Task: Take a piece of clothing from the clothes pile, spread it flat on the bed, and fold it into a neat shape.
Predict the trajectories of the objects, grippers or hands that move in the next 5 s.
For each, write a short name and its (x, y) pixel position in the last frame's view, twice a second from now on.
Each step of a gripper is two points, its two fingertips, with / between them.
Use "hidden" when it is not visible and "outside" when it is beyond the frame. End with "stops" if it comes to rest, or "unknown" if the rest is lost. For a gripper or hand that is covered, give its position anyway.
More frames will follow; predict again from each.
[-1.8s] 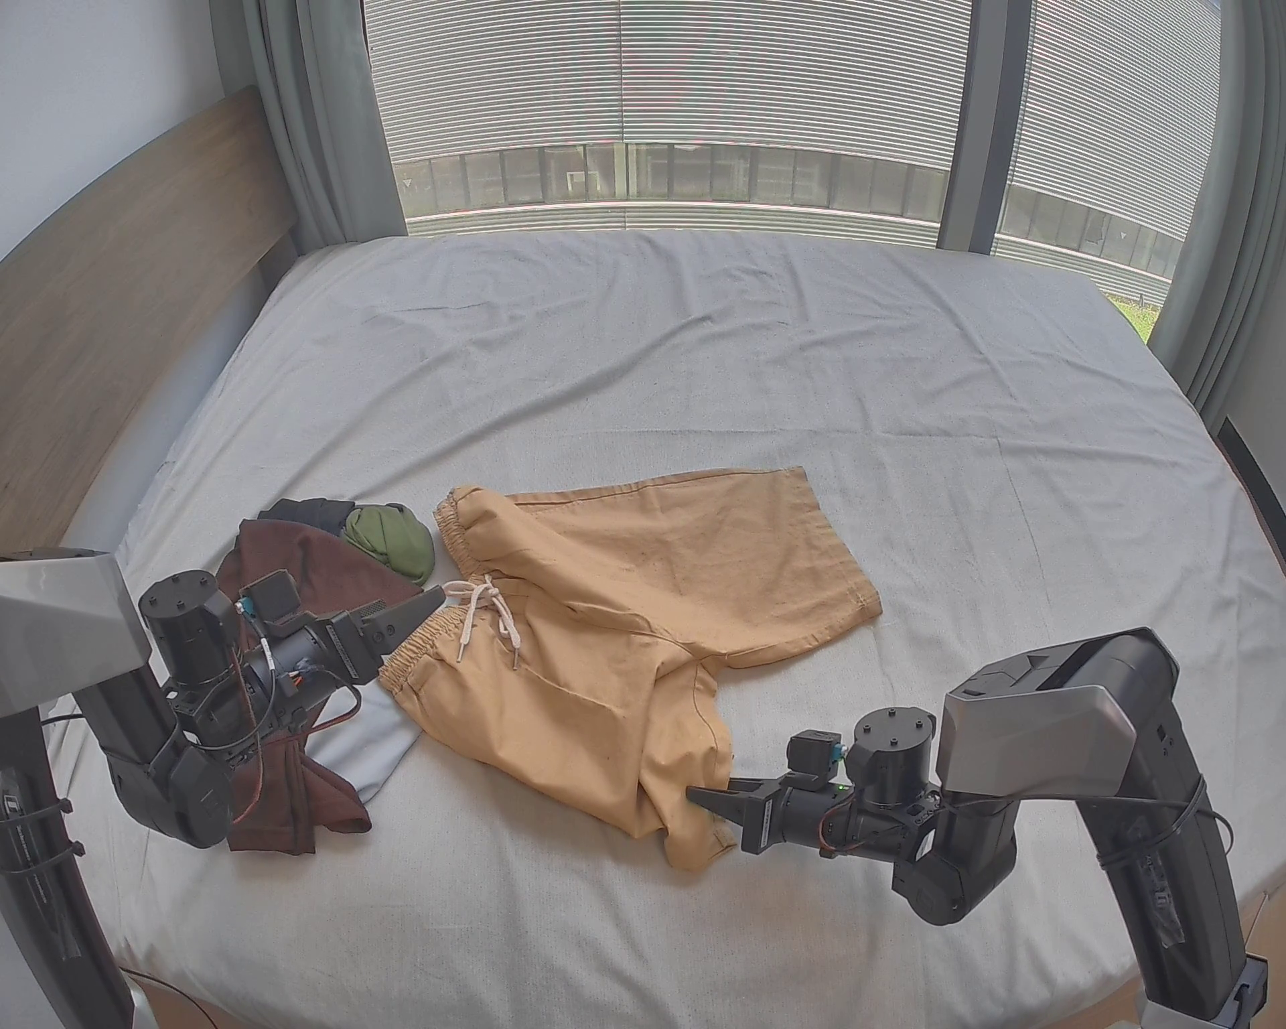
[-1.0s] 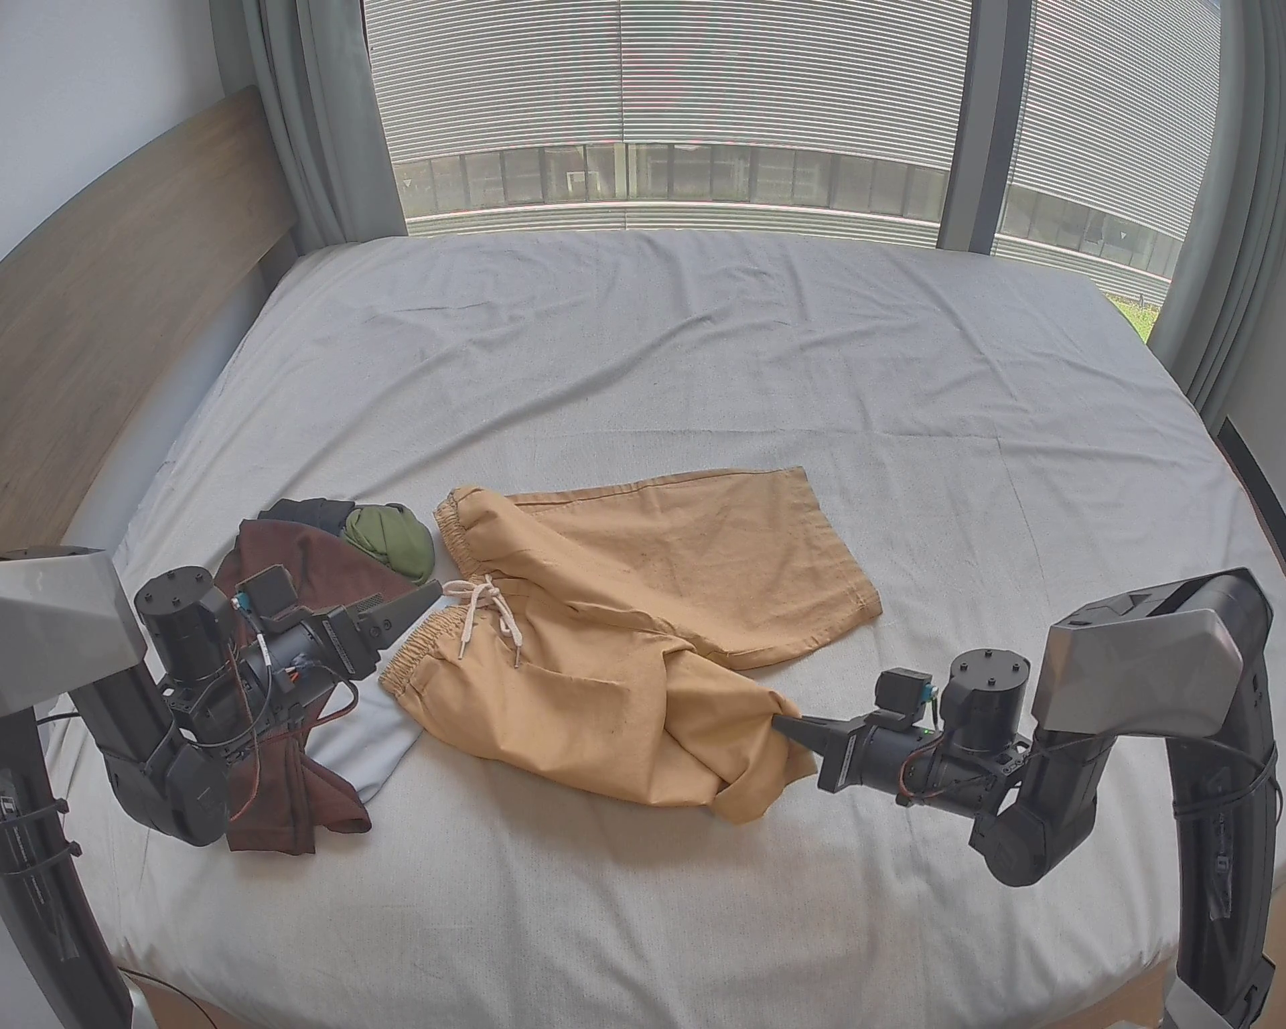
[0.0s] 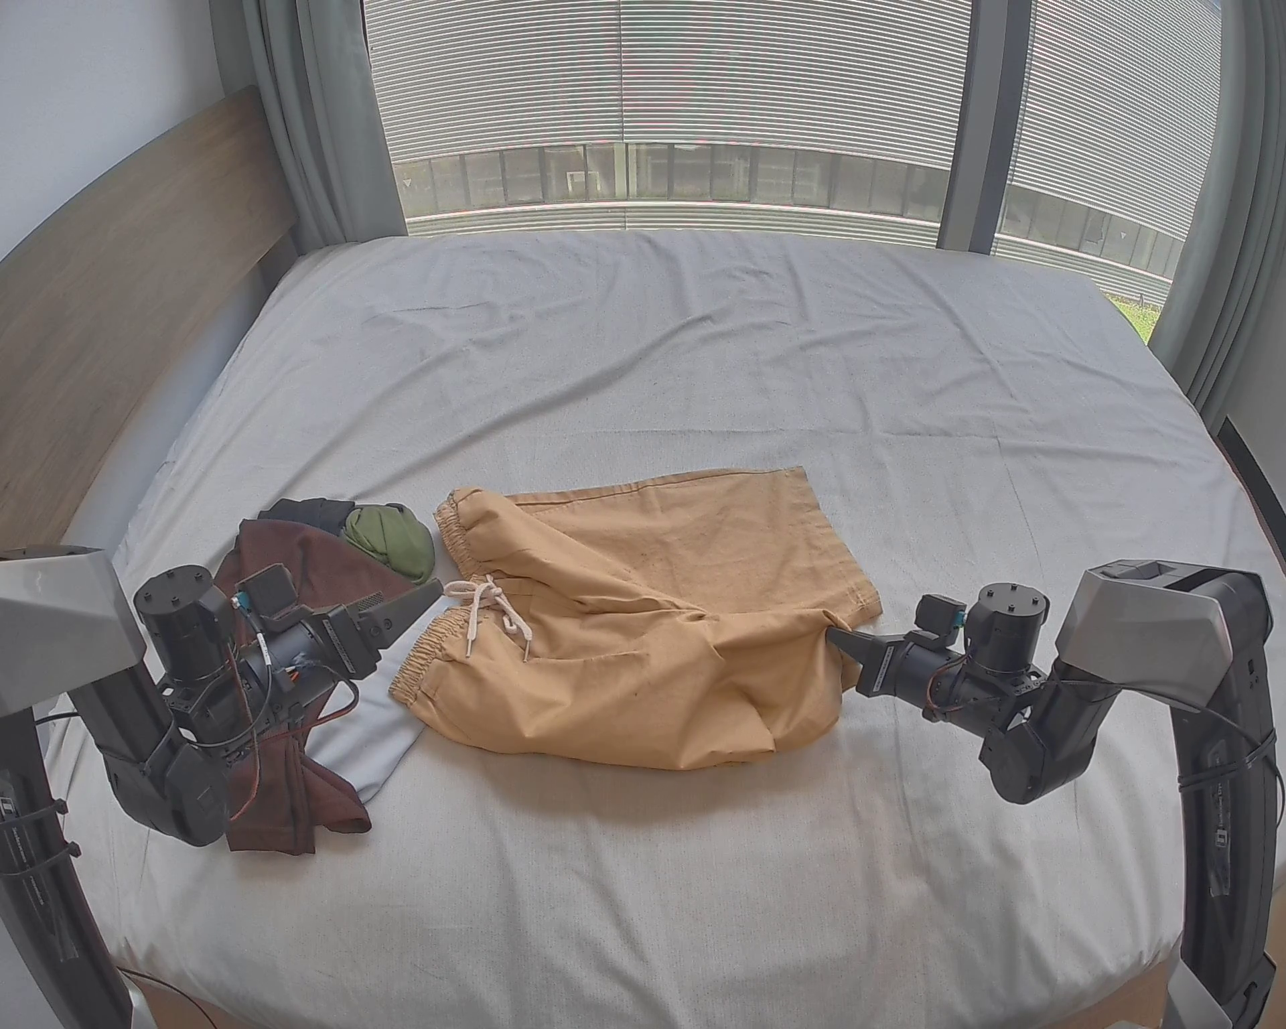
robot's right gripper: (833, 627)/(835, 626) (845, 602)/(848, 602) (826, 590)/(870, 588) (838, 657)/(898, 650) (803, 740)/(866, 726) (727, 755)/(791, 732) (696, 754)/(760, 732) (731, 742)/(735, 741) (774, 766)/(777, 764) (779, 752)/(792, 748) (690, 747)/(756, 722)

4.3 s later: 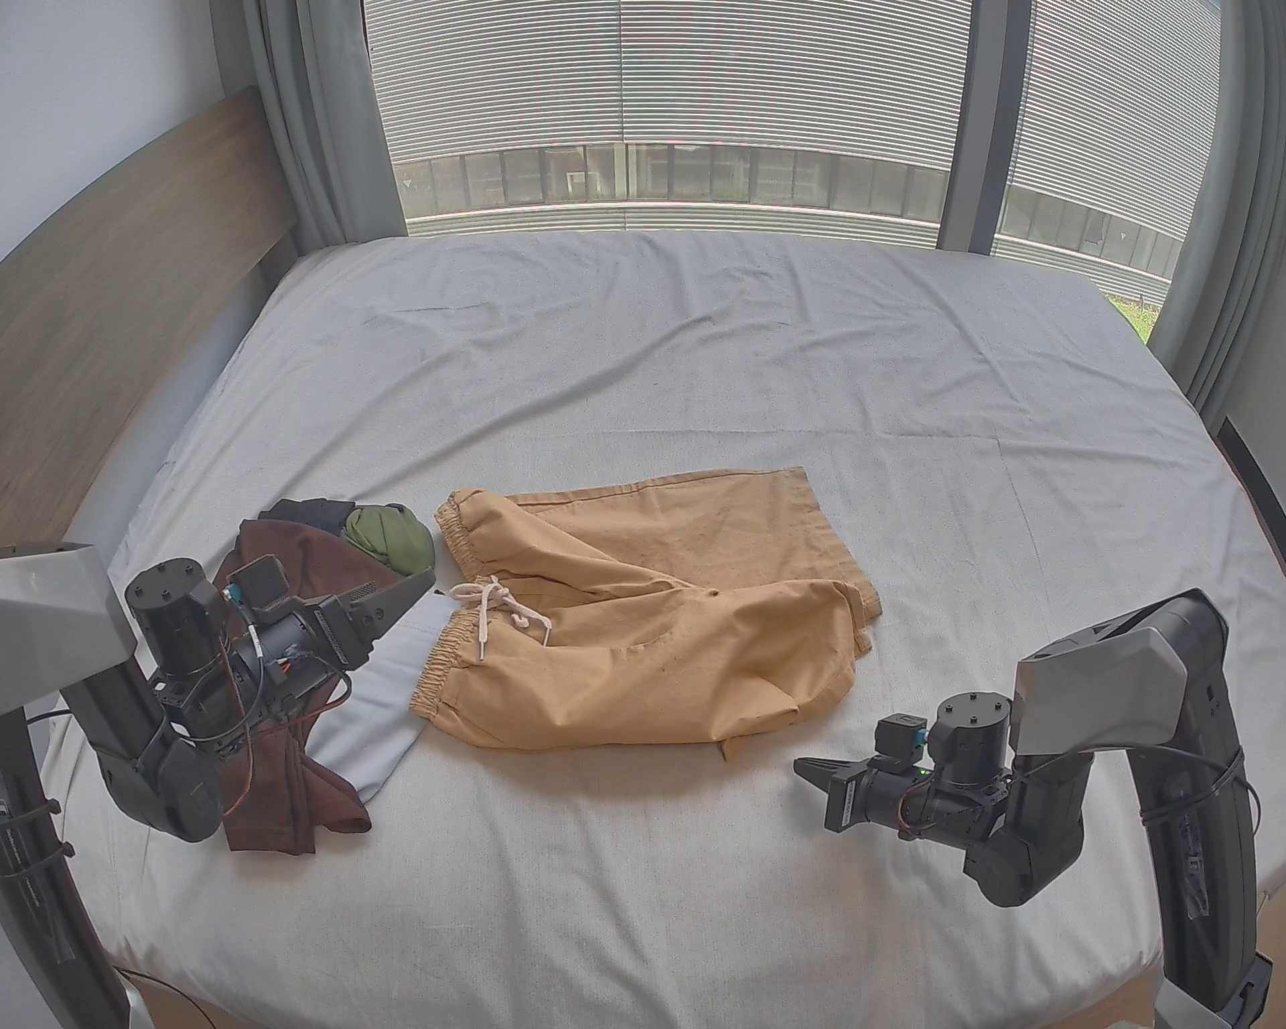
robot's left gripper: (374, 585)/(428, 575) (374, 584)/(428, 574) (374, 584)/(428, 573) (372, 581)/(427, 571) (369, 575)/(424, 564) (374, 593)/(428, 582) (386, 634)/(440, 623) (391, 663)/(444, 649) (402, 697)/(453, 675) (412, 714)/(463, 692) (425, 724)/(476, 702)
robot's right gripper: (799, 759)/(803, 757) (711, 758)/(776, 733) (688, 742)/(745, 722) (733, 751)/(738, 749) (839, 755)/(843, 754) (888, 741)/(892, 739) (877, 767)/(936, 743) (890, 745)/(955, 715) (867, 687)/(928, 662) stops

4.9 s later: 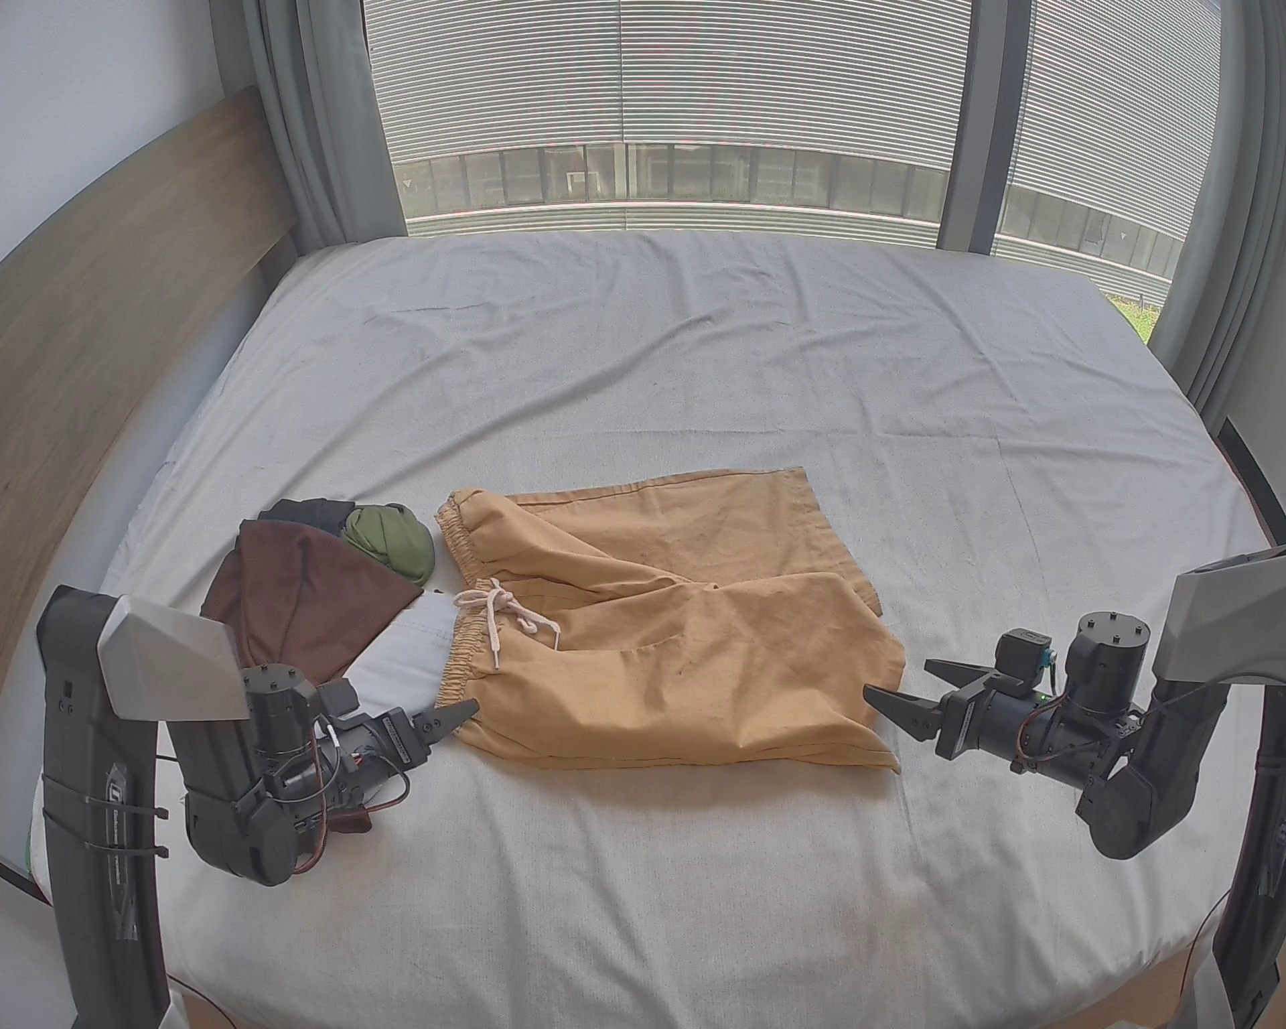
tan drawstring shorts: (665, 625) (665, 625) (665, 625) (659, 636) (652, 645) stops
robot's left gripper: (423, 724)/(474, 703) (439, 721)/(490, 701) (460, 716)/(465, 714) (440, 731)/(444, 729) (409, 741)/(413, 739) (404, 750)/(408, 748) (401, 759)/(405, 757) stops
robot's right gripper: (869, 683)/(929, 659) (868, 685)/(928, 660) (867, 687)/(928, 662) (866, 718)/(927, 693) (863, 773)/(922, 757) (856, 777)/(911, 775) (844, 763)/(891, 785) (833, 754)/(881, 783) (826, 757)/(874, 784) (836, 730)/(880, 765) (847, 745)/(875, 767)

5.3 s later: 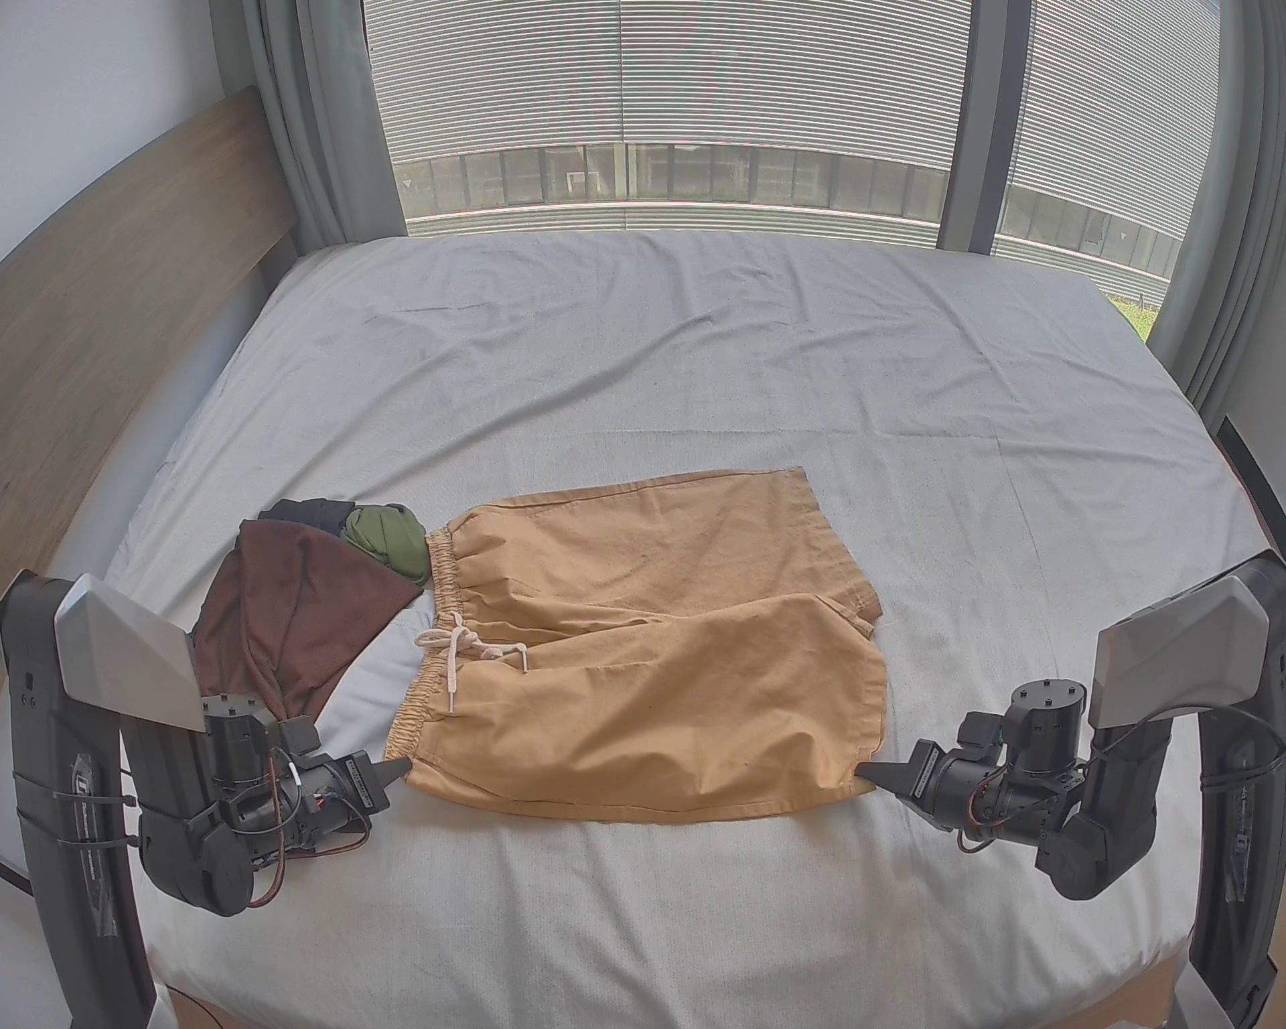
tan drawstring shorts: (649, 651) (655, 657) (656, 666) (657, 676) (659, 694) (661, 706) (658, 690) (652, 661) (649, 633) (653, 601) (655, 619)
robot's left gripper: (402, 763)/(406, 762) (410, 767)/(415, 766) (410, 780)/(414, 779) (410, 785)/(414, 784) (404, 828)/(408, 827) (392, 848)/(396, 848) (389, 797)/(393, 797) (381, 728)/(385, 728) (376, 670)/(380, 668) (384, 642)/(388, 640) (390, 628)/(394, 625)
robot's right gripper: (860, 762)/(862, 764) (884, 790)/(886, 791) (894, 799)/(897, 800) (887, 802)/(890, 803) (920, 832)/(923, 833) (925, 846)/(928, 846) (922, 800)/(925, 800) (924, 697)/(927, 698) (921, 620)/(923, 622) (932, 534)/(934, 536) (931, 506)/(934, 508)

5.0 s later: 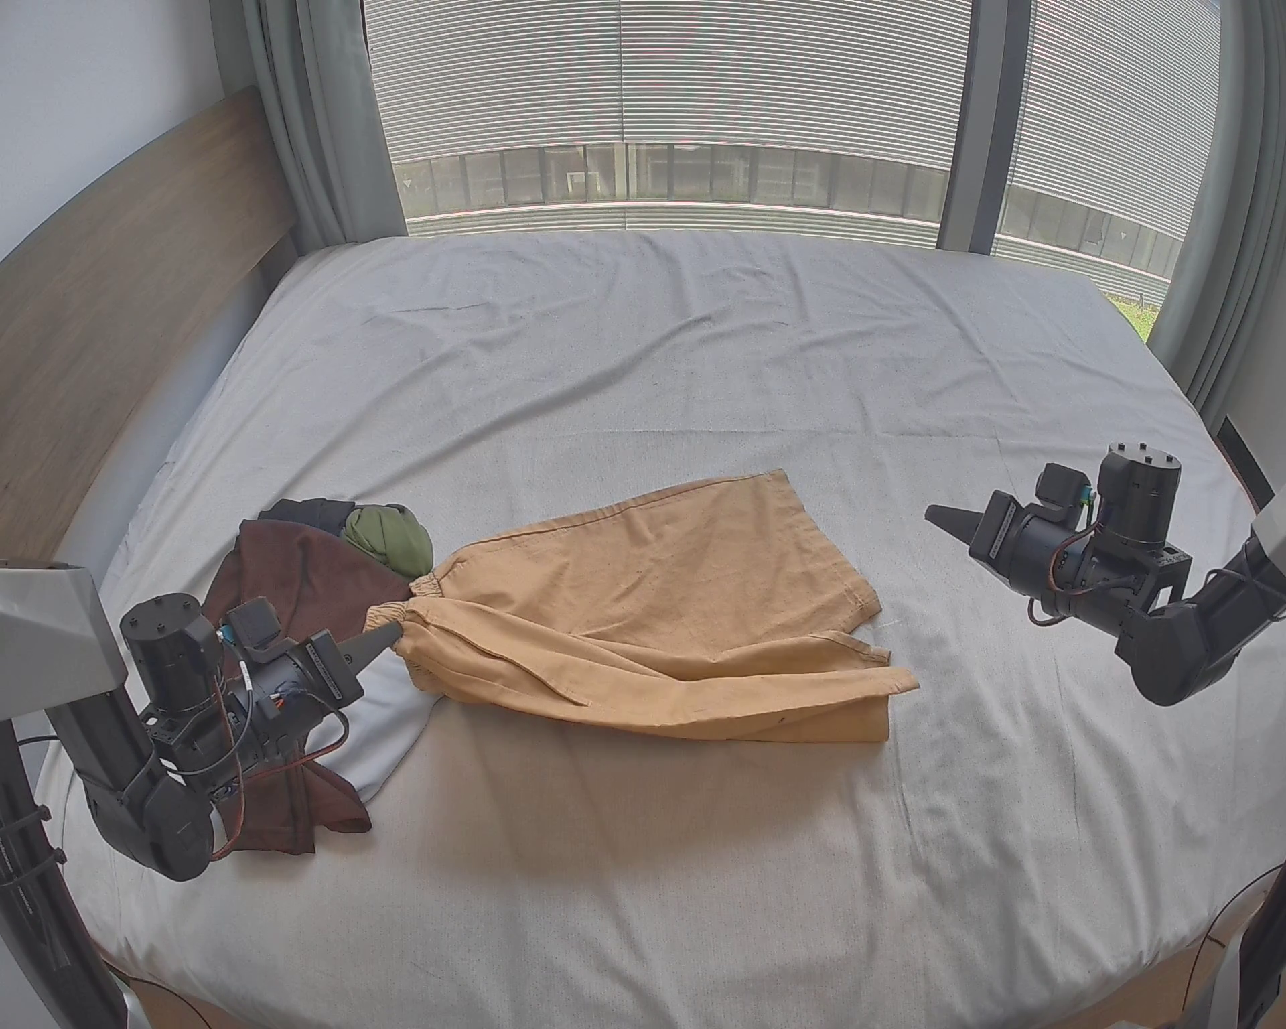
tan drawstring shorts: (655, 619) (655, 625) (657, 628) (661, 636) (665, 643) (665, 642) (661, 631) (653, 611) (653, 598) stops
robot's left gripper: (390, 628)/(394, 625) (391, 634)/(395, 632) (392, 636)/(396, 634) (393, 637)/(396, 635) (393, 634)/(396, 632) (393, 635)/(396, 633) (393, 634)/(397, 632) (395, 624)/(399, 622) (399, 601)/(403, 598) (410, 602)/(414, 599) (415, 596)/(419, 593)
robot's right gripper: (931, 506)/(934, 508) (926, 617)/(935, 623) (896, 706)/(950, 749) (871, 704)/(924, 749) (867, 754)/(869, 757) (865, 733)/(867, 736) (875, 682)/(877, 685) (899, 591)/(900, 594) (893, 526)/(895, 529) (890, 484)/(892, 487) (865, 488)/(867, 491)

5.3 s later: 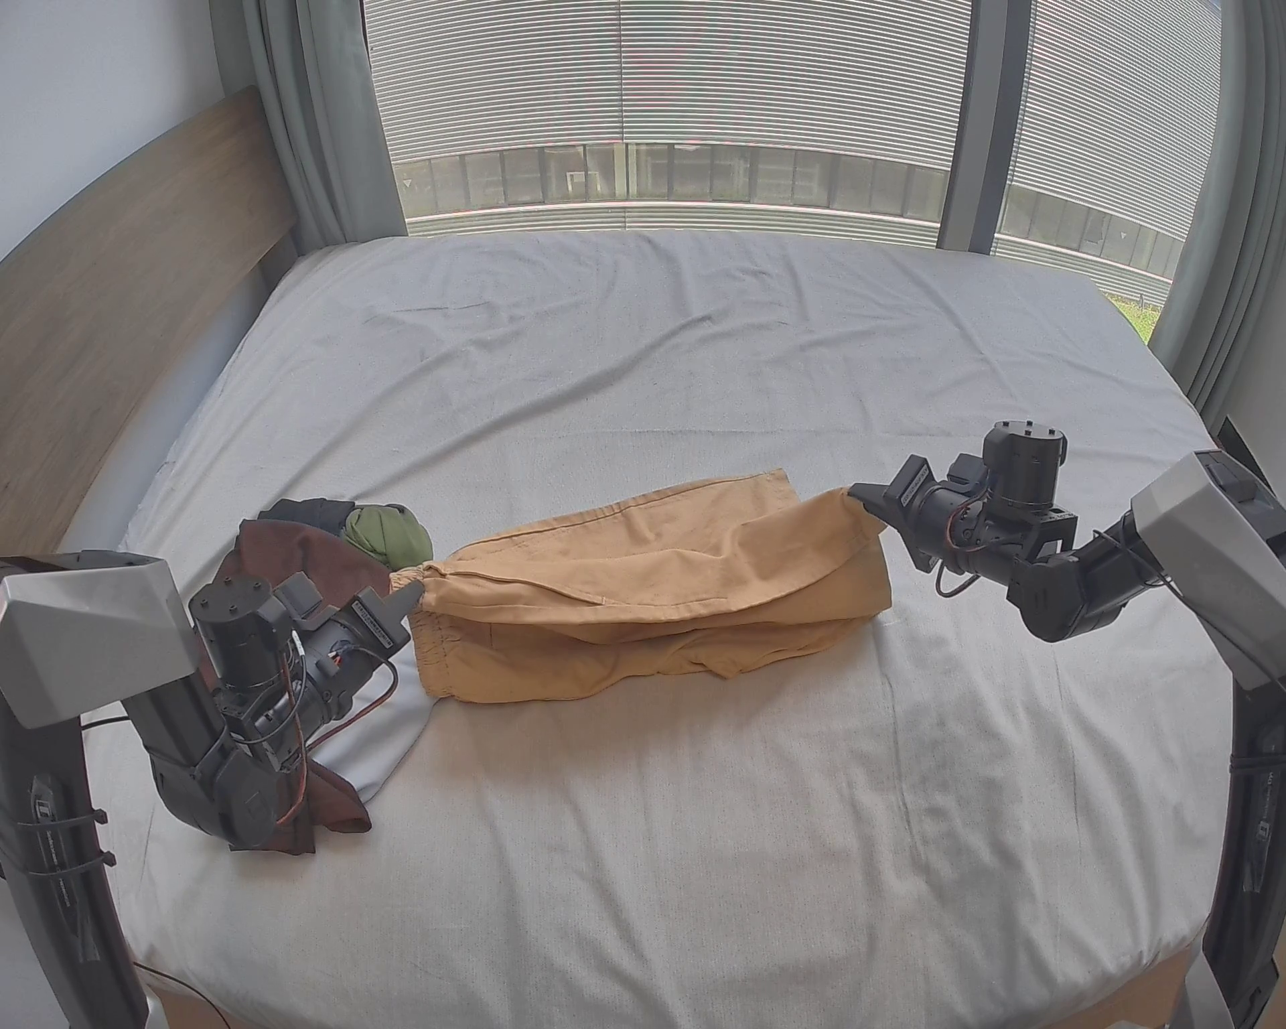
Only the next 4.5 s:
tan drawstring shorts: (651, 591) (647, 589) (641, 589) (636, 589) (631, 589) (631, 589) (631, 589) (633, 589) (657, 616) (700, 668)
robot's left gripper: (414, 589)/(418, 586) (415, 578)/(419, 575) (376, 583)/(425, 535) (389, 591)/(439, 541) (410, 618)/(465, 574) (407, 629)/(473, 598) (402, 624)/(468, 593) stops
robot's right gripper: (854, 485)/(856, 488) (832, 475)/(834, 478) (814, 430)/(846, 485) (822, 477)/(857, 534) (816, 558)/(855, 615) (779, 598)/(821, 650) (747, 588)/(790, 636) (766, 624)/(769, 627) (797, 656)/(799, 658) (852, 735)/(856, 737)

